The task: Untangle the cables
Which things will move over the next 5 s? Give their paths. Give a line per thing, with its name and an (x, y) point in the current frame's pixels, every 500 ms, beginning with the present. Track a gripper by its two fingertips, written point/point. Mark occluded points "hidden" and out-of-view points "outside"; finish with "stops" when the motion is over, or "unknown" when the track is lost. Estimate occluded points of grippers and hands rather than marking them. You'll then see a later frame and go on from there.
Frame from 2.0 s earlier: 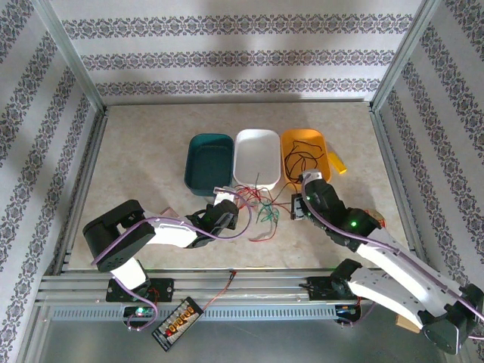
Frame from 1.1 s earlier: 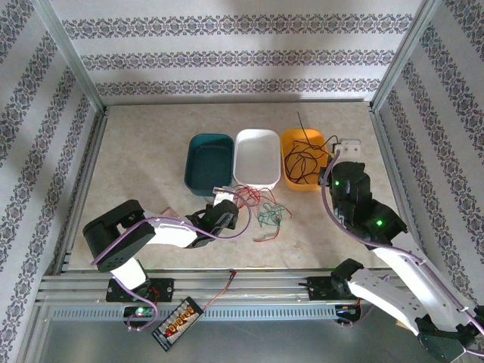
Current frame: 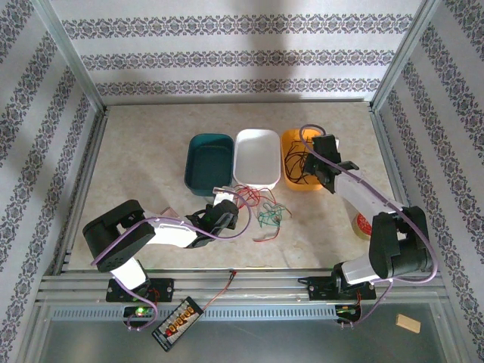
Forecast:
green cable: (270, 213) (270, 213) (270, 213) (270, 213) (267, 210) (270, 202) (268, 197) (263, 197) (258, 196) (257, 196) (265, 199)
green cable: (269, 218) (269, 218) (269, 218) (268, 218) (267, 216) (272, 212) (272, 209) (266, 207) (261, 204) (260, 204) (267, 208)
green cable: (268, 216) (268, 216) (267, 216) (266, 216) (264, 213) (265, 207) (263, 204) (259, 202) (256, 201) (255, 200) (261, 203)
red cable: (265, 217) (265, 217) (265, 217) (265, 217) (263, 216) (264, 215) (262, 214) (258, 211) (254, 208) stops
robot's left gripper: (229, 205)/(229, 205) (229, 206)/(229, 206) (229, 206)/(229, 206) (229, 206)/(229, 206) (232, 199)/(242, 203) (256, 202)/(269, 212) (267, 206)/(267, 206) (246, 206)/(246, 206) (247, 206)/(247, 206) (247, 206)/(251, 208) (242, 197)/(255, 204)
robot's right gripper: (316, 163)/(316, 163) (318, 158)/(330, 162) (274, 196)/(285, 194) (276, 206)/(288, 204) (281, 206)/(282, 206) (286, 196)/(286, 196) (297, 188)/(297, 188) (329, 183)/(329, 183) (280, 191)/(290, 192) (275, 191)/(275, 191) (281, 191)/(281, 191)

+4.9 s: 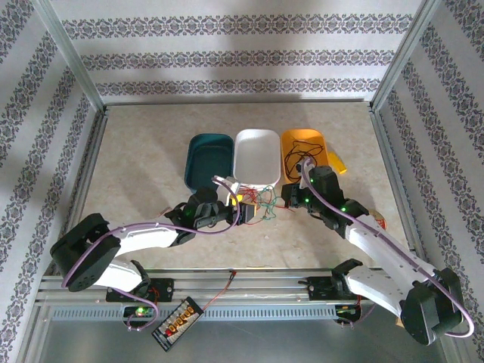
green cable: (265, 199) (265, 200) (268, 194) (268, 191) (266, 191) (262, 190) (254, 179) (252, 158) (257, 146) stops
green cable: (267, 207) (268, 213) (268, 206) (272, 207) (280, 213) (287, 218) stops
green cable: (262, 202) (260, 207) (248, 206) (237, 205) (228, 205) (221, 204) stops
red cable: (254, 207) (253, 213) (254, 210) (257, 211) (262, 214) (265, 216) stops
robot's left gripper: (242, 197)/(255, 205) (263, 194)/(270, 199) (260, 192)/(260, 192) (246, 189)/(246, 189) (229, 190)/(229, 190) (226, 188)/(226, 188) (249, 187)/(249, 187) (237, 173)/(250, 178) (193, 168)/(216, 169) (186, 172)/(210, 173) (186, 173)/(211, 173)
robot's right gripper: (282, 189)/(282, 189) (280, 193)/(280, 193) (289, 190)/(289, 190) (311, 192)/(311, 192) (318, 194)/(318, 194) (303, 187)/(303, 187) (262, 174)/(262, 174) (263, 150)/(263, 150) (280, 143)/(280, 143) (281, 148)/(281, 148) (272, 141)/(272, 141)

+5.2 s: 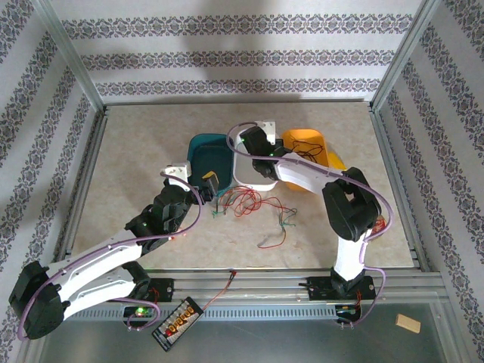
green cable: (253, 147) (254, 154) (256, 160) stops
green cable: (287, 218) (287, 218) (287, 218) (287, 218) (287, 218) (287, 218) (288, 217) (291, 215) (298, 209) (307, 200) (310, 191)
red cable: (257, 203) (257, 203) (257, 203) (257, 203) (257, 203) (257, 203) (258, 203) (260, 203) (263, 204) (267, 208) (269, 209)
red cable: (265, 216) (265, 216) (265, 216) (265, 216) (265, 216) (266, 216) (271, 217) (277, 217) (280, 211) (282, 200) (282, 196)
robot's left gripper: (186, 173)/(211, 174) (187, 174)/(212, 175) (189, 174)/(214, 176) (191, 174)/(216, 177) (211, 181)/(234, 186) (262, 196)/(279, 210) (272, 203)/(286, 216) (282, 206)/(287, 211) (273, 212)/(273, 212) (273, 207)/(273, 208) (281, 189)/(289, 198)
robot's right gripper: (271, 143)/(271, 143) (263, 153)/(263, 153) (261, 171)/(261, 171) (256, 165)/(266, 165) (275, 176)/(286, 176) (288, 219)/(297, 220) (294, 226)/(294, 226) (299, 218)/(299, 218) (316, 205)/(316, 205) (327, 200)/(327, 200) (311, 197)/(311, 197)

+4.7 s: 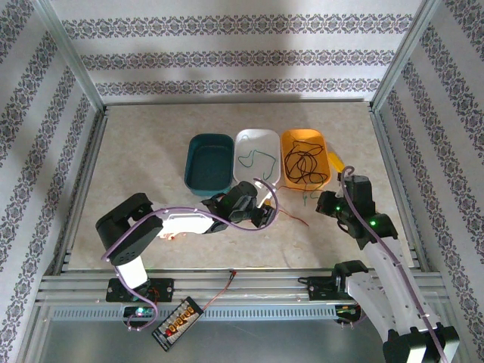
green cable: (311, 196) (309, 188) (308, 181) (339, 167) (346, 159) (314, 163) (283, 167) (257, 170) stops
robot's left gripper: (268, 204)/(276, 211) (288, 191)/(288, 191) (275, 201)/(275, 201) (258, 211)/(258, 211) (250, 216)/(250, 216) (242, 184)/(245, 185) (207, 192)/(224, 194) (213, 204)/(226, 206) (216, 209)/(223, 210) (219, 211)/(219, 211) (221, 198)/(221, 198)
robot's right gripper: (321, 198)/(322, 198) (307, 195)/(307, 195) (316, 188)/(316, 188) (347, 178)/(347, 178) (354, 172)/(354, 172) (282, 166)/(282, 166) (265, 157)/(276, 161) (274, 168)/(284, 172) (275, 168)/(285, 172) (270, 172)/(280, 175) (247, 201)/(258, 200)

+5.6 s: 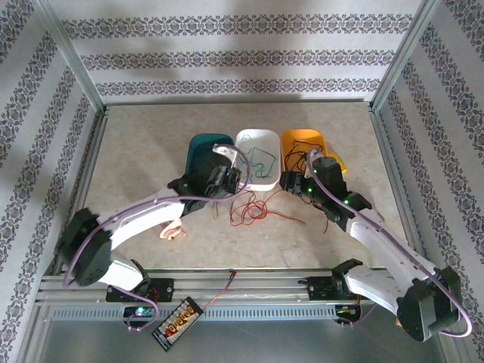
green cable: (251, 168) (257, 167) (261, 168) stops
red cable: (239, 207) (239, 207) (240, 207) (242, 207) (247, 204) (256, 200) (265, 195) (264, 193) (249, 204) (241, 205) (231, 183)
red cable: (263, 210) (263, 210) (263, 210) (263, 210) (266, 203) (274, 187) (282, 172) (286, 169) (306, 162) (315, 158) (311, 162)
red cable: (283, 205) (283, 205) (283, 205) (283, 205) (284, 202) (286, 194) (288, 187) (291, 192) (293, 205) (292, 212) (288, 215)
robot's left gripper: (234, 170)/(234, 170) (237, 152)/(257, 157) (227, 199)/(246, 209) (228, 204)/(243, 211) (235, 206)/(236, 207) (233, 209)/(233, 209) (234, 200)/(248, 207) (260, 175)/(276, 187) (265, 189)/(265, 189) (247, 186)/(247, 186) (231, 159)/(231, 159)
robot's right gripper: (282, 176)/(295, 178) (284, 182)/(297, 183) (265, 208)/(277, 206) (255, 206)/(261, 206) (269, 189)/(269, 189) (297, 166)/(297, 166) (299, 161)/(299, 161) (288, 161)/(288, 161) (306, 152)/(306, 152) (334, 147)/(334, 147) (328, 149)/(328, 149)

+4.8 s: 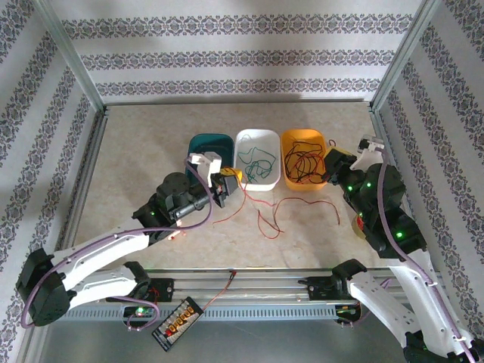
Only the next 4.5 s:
red cable: (241, 199) (216, 160) (211, 158) (210, 160) (211, 168) (211, 172) stops
red cable: (313, 160) (307, 164) (302, 167) (293, 175) (266, 181) (237, 174) (211, 160) (211, 167) stops
red cable: (291, 213) (284, 219) stops
robot's left gripper: (240, 173)/(240, 173) (210, 136)/(210, 136) (200, 140)/(200, 140) (192, 150)/(208, 148) (168, 151)/(190, 146) (155, 179)/(176, 169) (152, 180)/(174, 170) (159, 175)/(181, 169) (227, 205)/(246, 216) (248, 224)/(249, 225)
robot's right gripper: (329, 148)/(329, 148) (324, 150)/(324, 150) (320, 151)/(320, 151) (310, 153)/(310, 153) (281, 163)/(281, 163) (243, 142)/(243, 142) (212, 141)/(212, 141) (215, 151)/(226, 152) (268, 175)/(282, 176) (290, 177)/(303, 180)

